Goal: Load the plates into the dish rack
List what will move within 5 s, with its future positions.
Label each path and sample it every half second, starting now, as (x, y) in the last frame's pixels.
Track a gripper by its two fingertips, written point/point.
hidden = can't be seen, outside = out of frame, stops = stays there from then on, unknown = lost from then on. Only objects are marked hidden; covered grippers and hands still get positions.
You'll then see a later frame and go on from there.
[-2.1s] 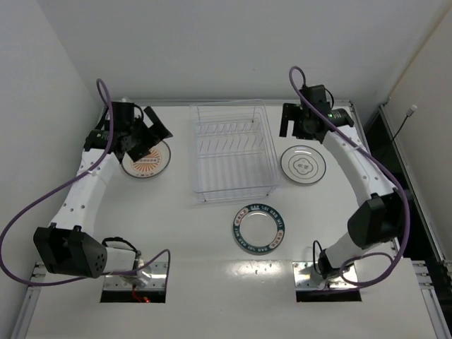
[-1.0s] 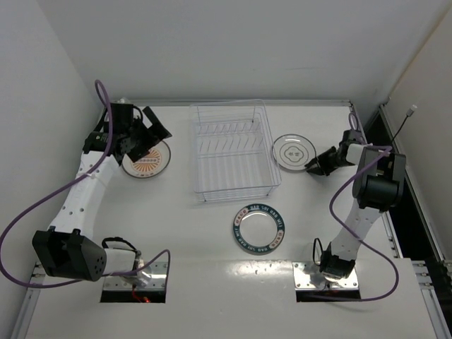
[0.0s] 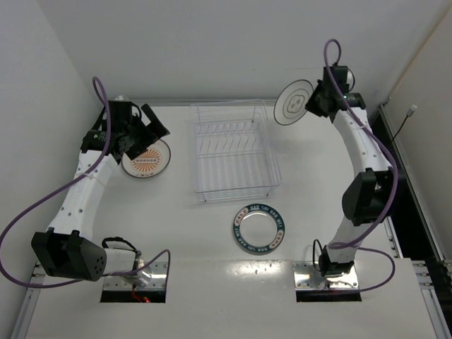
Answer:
white plate with thin dark rim: (293, 102) (271, 118) (262, 122) (258, 127) stops
plate with green lettered rim: (258, 229) (258, 229) (258, 229) (258, 229) (258, 229) (258, 229) (268, 209) (294, 146) (273, 84) (255, 104) (242, 124)
robot's left gripper: (148, 147)/(168, 132) (148, 148)/(169, 132) (147, 147)/(168, 132) (147, 147)/(168, 132) (151, 148)/(171, 133) (163, 142)/(181, 126) (152, 138)/(172, 122) (145, 130)/(166, 114) (140, 130)/(161, 114) (140, 133)/(161, 117) (140, 141)/(161, 125)
robot's right gripper: (308, 107)/(308, 107) (283, 114)/(283, 114) (270, 115)/(273, 115) (289, 133)/(299, 134) (282, 211)/(296, 220) (273, 232)/(278, 240) (289, 215)/(289, 215) (321, 152)/(321, 152) (286, 85)/(286, 85) (267, 102)/(267, 102) (249, 122)/(249, 122)

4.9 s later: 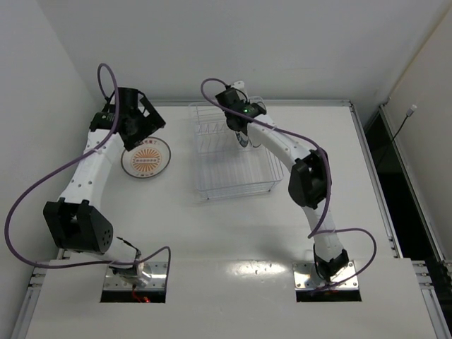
orange sunburst plate: (145, 157) (145, 157) (145, 157) (145, 157) (148, 153) (149, 136) (140, 114) (169, 68) (209, 80) (223, 87) (231, 95)
robot's left gripper: (141, 142)/(161, 126) (134, 148)/(155, 132) (123, 167)/(135, 145) (138, 189)/(141, 168) (143, 174)/(143, 163) (144, 152)/(144, 152) (130, 135)/(130, 135) (159, 89)/(159, 89) (189, 98)/(189, 98) (199, 107)/(199, 107) (160, 108)/(169, 92)
robot's right gripper: (250, 120)/(250, 120) (249, 125)/(254, 124) (268, 104)/(274, 104) (280, 124)/(286, 124) (290, 130)/(296, 129) (290, 133)/(296, 132) (285, 138)/(297, 136) (253, 119)/(270, 116) (229, 98)/(234, 105) (233, 106)/(233, 106) (252, 99)/(253, 99)

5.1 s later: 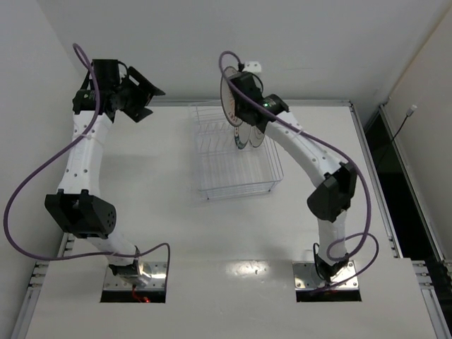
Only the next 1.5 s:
orange sunburst plate: (233, 97) (238, 117) (239, 122) (239, 123)
robot's left gripper: (153, 109)/(163, 94) (147, 126)/(160, 110) (147, 132)/(160, 116) (147, 132)/(160, 116)
robot's right gripper: (247, 106)/(247, 106) (248, 120)/(248, 120) (245, 121)/(250, 121) (257, 112)/(276, 112)

